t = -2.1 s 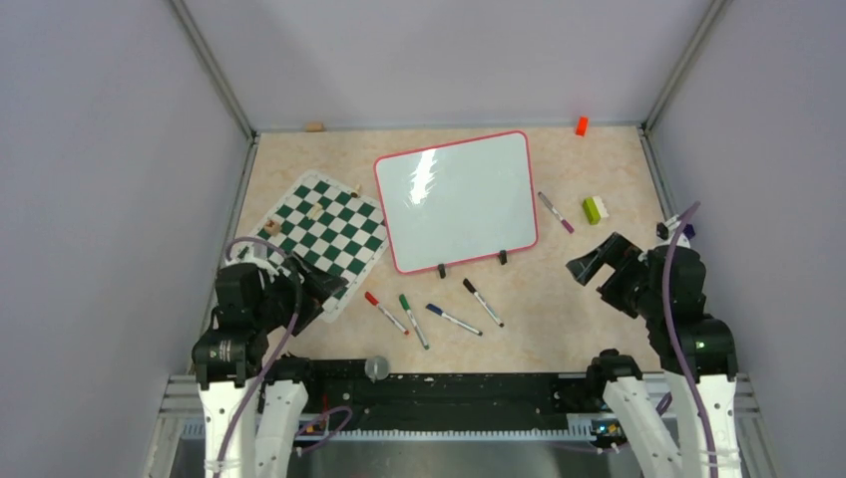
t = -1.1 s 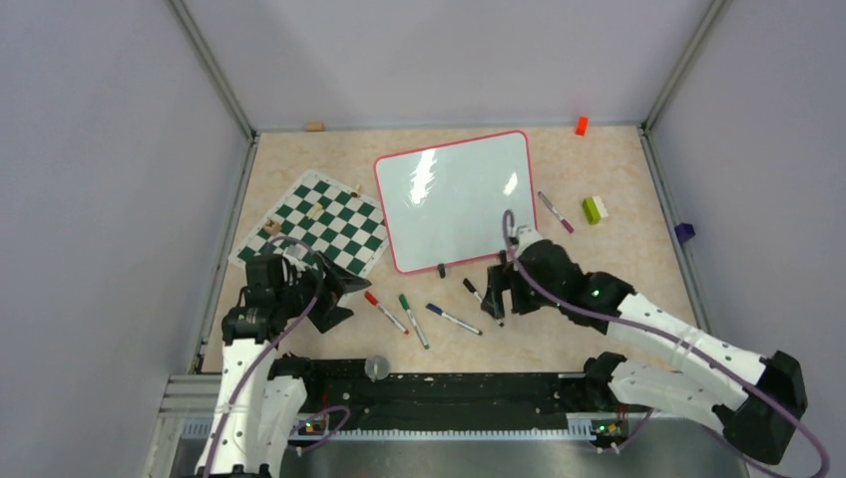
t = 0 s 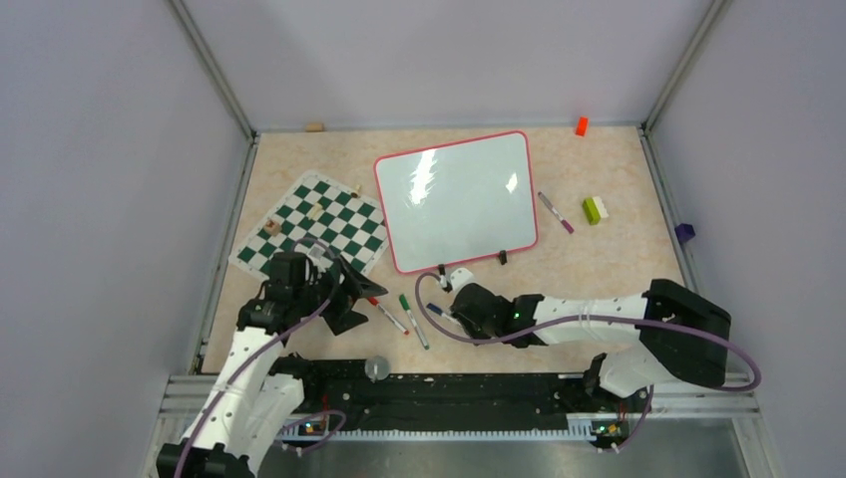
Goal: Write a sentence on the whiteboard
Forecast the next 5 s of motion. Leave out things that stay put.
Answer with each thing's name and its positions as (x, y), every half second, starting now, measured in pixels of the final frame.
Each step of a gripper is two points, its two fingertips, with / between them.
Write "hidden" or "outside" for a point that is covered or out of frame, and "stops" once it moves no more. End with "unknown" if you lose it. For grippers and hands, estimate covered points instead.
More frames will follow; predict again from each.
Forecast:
blue marker: (456, 321) (444, 305) (438, 307) (433, 307) (433, 306) (437, 298) (443, 276) (441, 253) (438, 253) (434, 256) (440, 263)
blue marker cap: (434, 309) (427, 289) (420, 289) (415, 289) (415, 287) (419, 279) (422, 260) (415, 244) (410, 243) (401, 244) (387, 253)
robot's left gripper: (368, 318)/(385, 292) (399, 312)/(418, 288) (413, 289)/(423, 274) (416, 288)/(425, 277) (419, 289)/(424, 282) (423, 283)/(425, 280) (429, 248)/(429, 244) (420, 238)/(420, 234) (415, 239)/(415, 235) (415, 242)/(415, 238) (380, 236)/(380, 233)
robot's right gripper: (467, 329)/(470, 326) (457, 319)/(458, 319) (447, 319)/(447, 318) (447, 315)/(447, 315) (445, 315)/(446, 315) (434, 318)/(453, 303) (425, 265)/(446, 260) (429, 245)/(436, 245) (429, 251)/(435, 251) (429, 255)/(430, 255) (442, 261)/(443, 261)

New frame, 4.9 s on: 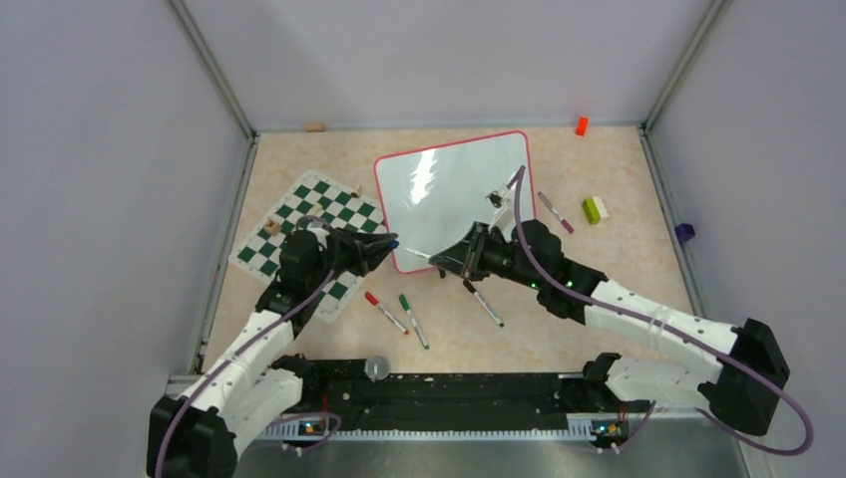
blue marker: (430, 257) (470, 279) (495, 288) (504, 290) (509, 288) (511, 287) (522, 285) hidden (525, 279) (516, 264) (497, 241)
blue marker cap: (391, 244) (377, 277) (365, 307) (359, 318) (358, 312) (362, 307) (357, 311) stops
robot's left gripper: (399, 241)/(398, 237) (377, 268)/(378, 264) (365, 303)/(367, 299) (364, 320)/(366, 317) (360, 313)/(362, 310) (357, 312)/(366, 299) (350, 302)/(375, 275) (347, 293)/(374, 271) (319, 263)/(347, 242) (344, 237)/(371, 224) (357, 221)/(384, 217)
robot's right gripper: (432, 258)/(433, 259) (468, 278)/(469, 278) (494, 286)/(495, 287) (498, 290)/(499, 290) (501, 286)/(503, 287) (505, 283)/(506, 284) (509, 285)/(511, 285) (520, 285)/(522, 285) (523, 278)/(525, 278) (511, 260)/(513, 259) (492, 238)/(493, 237)

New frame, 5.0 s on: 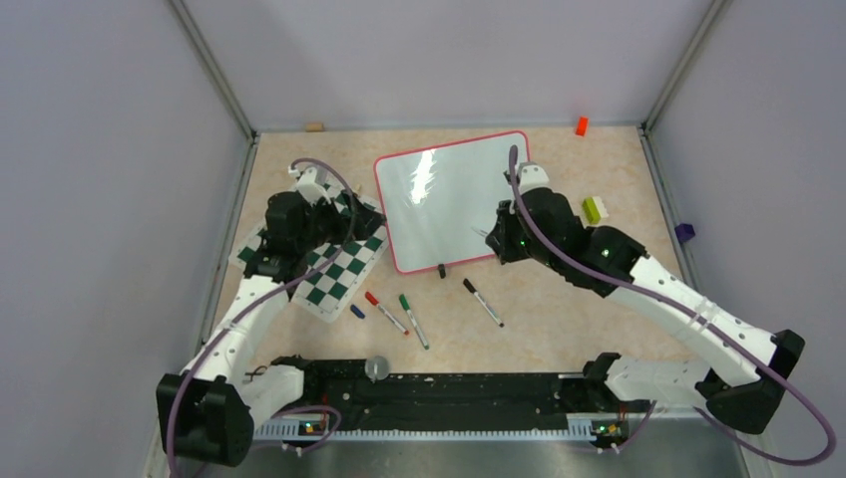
blue marker: (497, 240) (508, 223) (502, 219) (509, 212) (515, 210) (503, 201) (491, 188) (490, 185) stops
robot's left gripper: (357, 221)/(384, 217) (369, 222)/(393, 220) (377, 229)/(399, 228) (387, 237)/(406, 237) (369, 215)/(392, 216) (360, 208)/(381, 211) (360, 213)/(377, 210) (366, 223)/(381, 220) (379, 236)/(387, 234) (382, 225)/(388, 231) (391, 226)/(394, 235)
robot's right gripper: (491, 237)/(493, 237) (498, 221)/(499, 221) (492, 216)/(494, 216) (501, 210)/(503, 210) (506, 206)/(507, 206) (490, 197)/(492, 197) (479, 183)/(481, 183) (480, 184)/(482, 184) (477, 177)/(479, 177) stops

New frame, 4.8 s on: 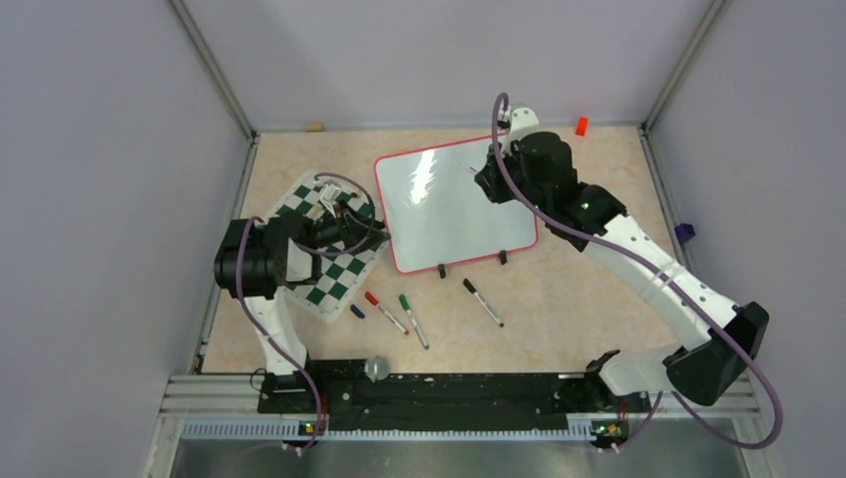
blue marker: (490, 181) (487, 181) (485, 181) (485, 181) (486, 181) (488, 180) (490, 180) (487, 181) (483, 182) (472, 185) (469, 185)
robot's left gripper: (386, 225)/(391, 234) (393, 229)/(395, 234) (404, 232)/(404, 232) (405, 231)/(405, 232) (408, 231)/(408, 232) (412, 233)/(412, 233) (408, 233)/(408, 233) (402, 233)/(402, 233) stops
robot's right gripper: (480, 176)/(481, 175) (475, 178)/(476, 177) (474, 176)/(476, 175) (474, 176)/(476, 176) (474, 176)/(476, 176) (476, 175)/(478, 175) (478, 175)/(479, 175) (472, 181)/(474, 180) (472, 181)/(474, 180) (456, 184)/(458, 183) (456, 181)/(457, 180)

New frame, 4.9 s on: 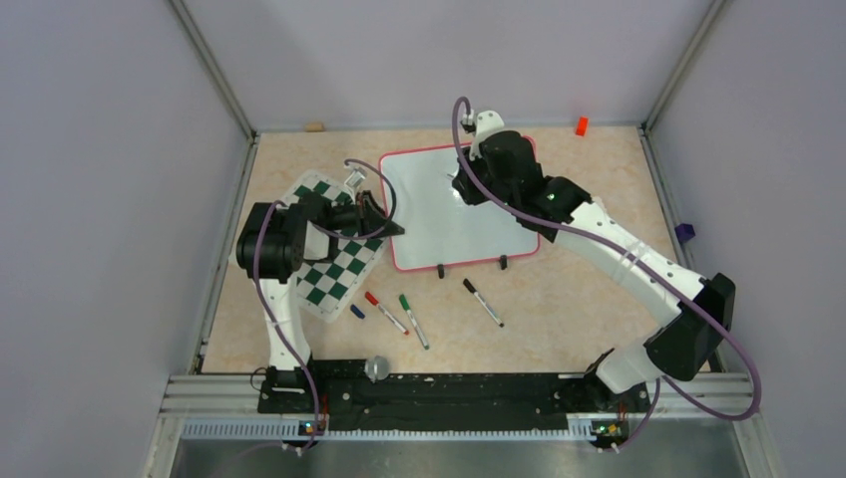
robot's right gripper: (456, 182)/(457, 181) (455, 181)/(456, 181) (453, 183)/(455, 183) (449, 186)/(451, 185) (435, 186)/(437, 185) (438, 188)/(440, 187) (431, 192)/(433, 192) (413, 193)/(415, 192) (415, 187)/(416, 186) (414, 188)/(416, 187) (403, 187)/(405, 186)

